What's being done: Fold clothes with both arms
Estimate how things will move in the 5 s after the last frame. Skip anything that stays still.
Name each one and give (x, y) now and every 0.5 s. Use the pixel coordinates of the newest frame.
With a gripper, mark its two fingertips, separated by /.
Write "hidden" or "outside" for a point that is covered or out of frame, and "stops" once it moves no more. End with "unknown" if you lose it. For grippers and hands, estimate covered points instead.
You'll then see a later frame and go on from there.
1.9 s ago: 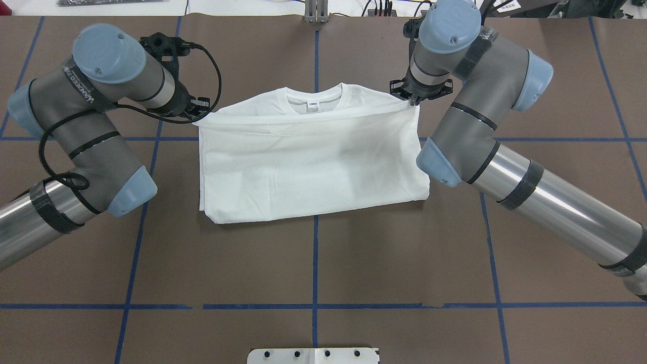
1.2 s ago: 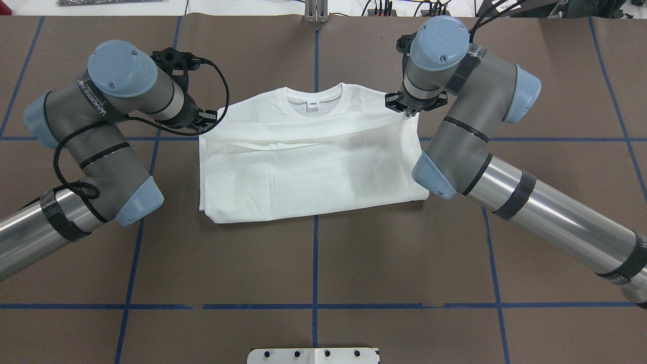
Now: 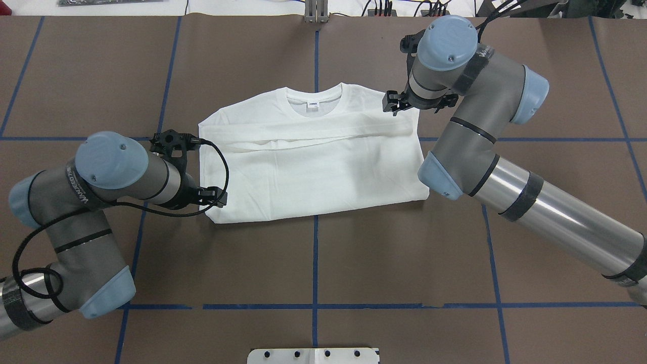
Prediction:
white T-shirt: (312, 156) (312, 156) (310, 155) (287, 153) (257, 146) (239, 138) stops
robot's left gripper: (185, 200)/(221, 202) (203, 214)/(221, 214) (212, 214)/(212, 214) (181, 186)/(182, 186) (136, 124)/(137, 124) (132, 77)/(133, 78) (119, 79)/(140, 85) (112, 79)/(146, 86) stops
robot's right gripper: (395, 112)/(432, 109) (395, 112)/(433, 109) (395, 112)/(433, 109) (395, 113)/(432, 110) (392, 113)/(429, 110) (388, 115)/(426, 112) (363, 124)/(400, 124) (315, 123)/(350, 125) (297, 125)/(328, 125) (295, 126)/(322, 125) (298, 127)/(322, 126)

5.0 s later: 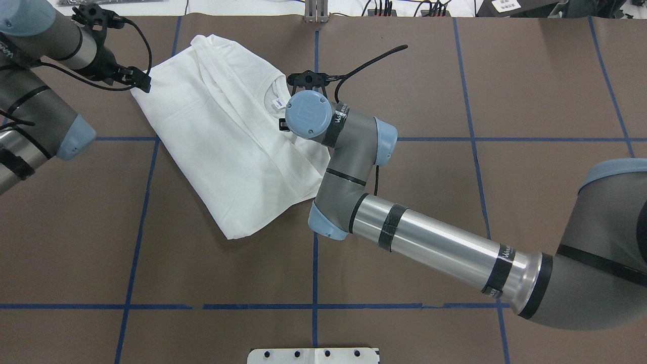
white T-shirt: (235, 135) (235, 135) (236, 135) (253, 143) (282, 157) (312, 170) (325, 176) stops
robot's right gripper: (298, 127)/(323, 126) (301, 127)/(323, 127) (310, 125)/(311, 125) (340, 137)/(341, 137) (385, 179)/(386, 179) (394, 202)/(395, 202) (384, 202)/(403, 201) (352, 166)/(390, 164) (319, 132)/(355, 130) (315, 130)/(349, 127) (322, 134)/(355, 129)

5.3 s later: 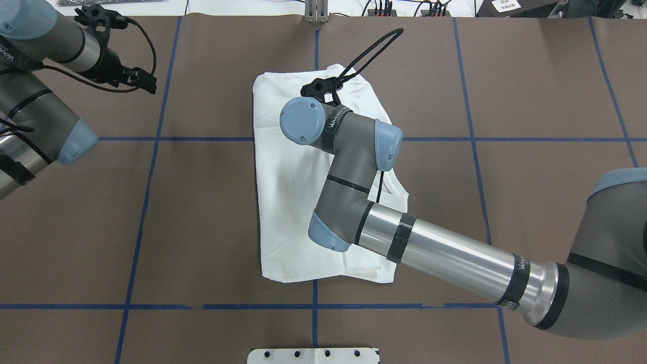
robot's right gripper: (331, 137)/(364, 129) (364, 137)/(396, 123) (397, 131)/(429, 114) (373, 136)/(408, 124) (351, 179)/(389, 172) (352, 210)/(390, 204) (351, 204)/(388, 197) (358, 202)/(395, 195) (370, 206)/(407, 199) (409, 218)/(445, 206) (425, 224)/(463, 210)

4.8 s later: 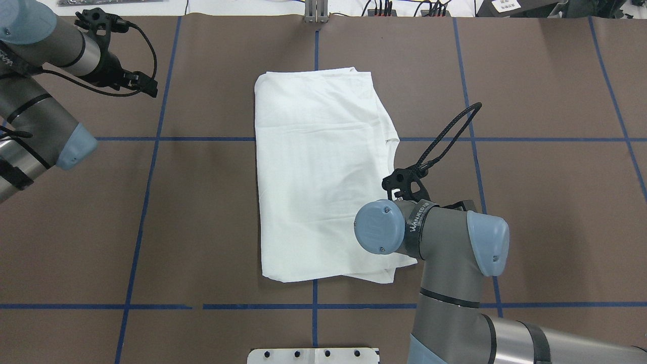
robot's left gripper: (121, 87)/(155, 94) (125, 90)/(158, 96) (144, 141)/(178, 143) (190, 205)/(226, 201) (232, 256)/(270, 249) (246, 266)/(281, 260) (262, 264)/(273, 262) (269, 263)/(270, 263) stops
robot's right gripper: (426, 224)/(463, 211) (412, 217)/(452, 204) (397, 216)/(440, 205) (403, 218)/(446, 212) (407, 219)/(448, 215) (408, 219)/(449, 216) (408, 220)/(449, 216) (408, 220)/(448, 217) (386, 227)/(425, 238) (377, 243)/(407, 265) (375, 256)/(399, 281)

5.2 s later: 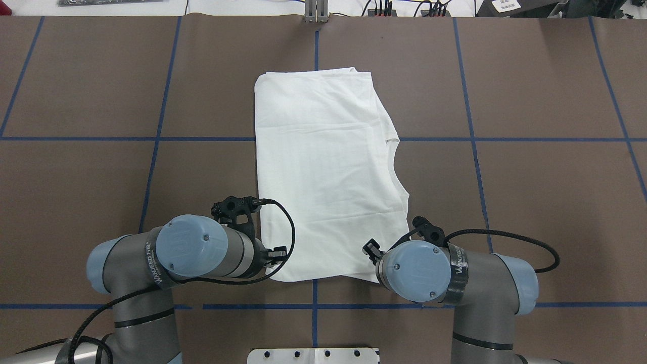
white T-shirt: (328, 178) (328, 178) (328, 178) (328, 178) (328, 178) (328, 185) (330, 218) (327, 208) (324, 197) (322, 188) (321, 185)
robot's left gripper: (270, 262)/(271, 262) (270, 262)/(271, 262) (270, 262)/(271, 262) (270, 262)/(271, 262) (271, 262)/(271, 262) (272, 264)/(272, 263) (262, 282)/(263, 282) (245, 267)/(246, 266) (241, 201)/(241, 200) (249, 156)/(249, 156) (263, 139)/(264, 139)
robot's right gripper: (375, 258)/(398, 282) (373, 259)/(395, 282) (374, 258)/(395, 281) (373, 258)/(392, 279) (378, 267)/(381, 270) (378, 266)/(380, 268) (380, 298)/(383, 301) (377, 287)/(381, 291) (375, 210)/(378, 212) (365, 159)/(368, 161) (360, 144)/(363, 146)

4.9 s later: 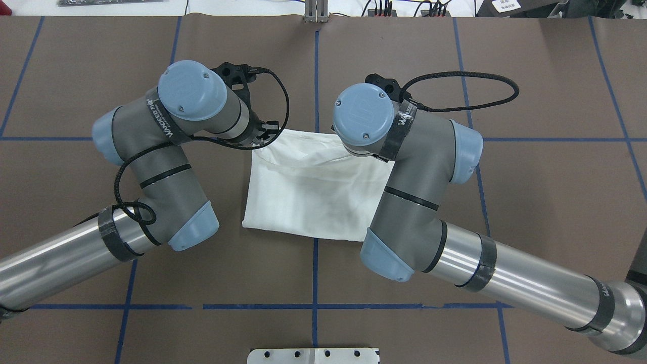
robot's left gripper: (261, 141)/(261, 141) (268, 138)/(269, 137) (258, 137)/(275, 135) (249, 164)/(285, 162) (256, 152)/(290, 149) (241, 111)/(274, 106) (242, 104)/(276, 99) (229, 106)/(265, 103) (228, 106)/(264, 103) (225, 108)/(260, 105) (163, 121)/(200, 126)
robot's right gripper: (360, 145)/(363, 147) (363, 145)/(366, 146) (357, 135)/(377, 144) (356, 129)/(392, 142) (357, 129)/(393, 142) (359, 131)/(395, 144) (359, 141)/(394, 153) (360, 161)/(396, 169) (383, 164)/(419, 167) (409, 152)/(448, 149) (485, 145)/(527, 138)

